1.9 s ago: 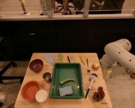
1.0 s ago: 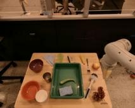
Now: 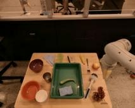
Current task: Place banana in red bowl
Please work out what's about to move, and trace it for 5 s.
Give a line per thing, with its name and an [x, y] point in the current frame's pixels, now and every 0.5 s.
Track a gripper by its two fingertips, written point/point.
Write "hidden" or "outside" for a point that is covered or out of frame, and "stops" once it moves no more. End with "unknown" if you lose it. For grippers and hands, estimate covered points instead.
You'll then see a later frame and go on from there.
robot's right gripper: [104, 77]/[100, 62] [104, 77]/[100, 62] [101, 75]/[103, 61] [95, 70]/[97, 57] [92, 69]/[93, 57] [91, 69]/[93, 58] [90, 70]/[93, 60] [87, 71]/[93, 61] [85, 70]/[93, 61] [85, 70]/[93, 61] [83, 69]/[92, 62]

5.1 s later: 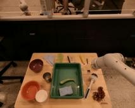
robot's right gripper: [83, 68]/[92, 61] [79, 66]/[89, 60] [76, 65]/[86, 59] [74, 62]/[84, 57] [73, 60]/[83, 55] [73, 60]/[83, 55] [73, 60]/[83, 55] [74, 59]/[83, 55] [74, 59]/[83, 55] [76, 60]/[85, 56] [78, 59]/[87, 56]

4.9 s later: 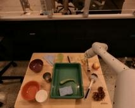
robot's right gripper: [78, 59]/[87, 56] [78, 60]/[86, 57] [77, 60]/[85, 57] [77, 60]/[85, 57] [77, 61]/[85, 57] [77, 61]/[85, 57] [77, 61]/[85, 57] [78, 59]/[86, 56] [78, 59]/[84, 56] [80, 58]/[82, 58] [81, 58]/[81, 58]

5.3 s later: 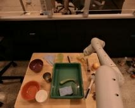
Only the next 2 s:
yellow banana: [82, 59] [82, 58] [81, 58] [80, 59] [78, 61]
robot's right gripper: [81, 57]/[81, 57] [81, 57]/[81, 56] [80, 56]/[81, 56] [79, 57]/[79, 56] [77, 59]/[77, 58]

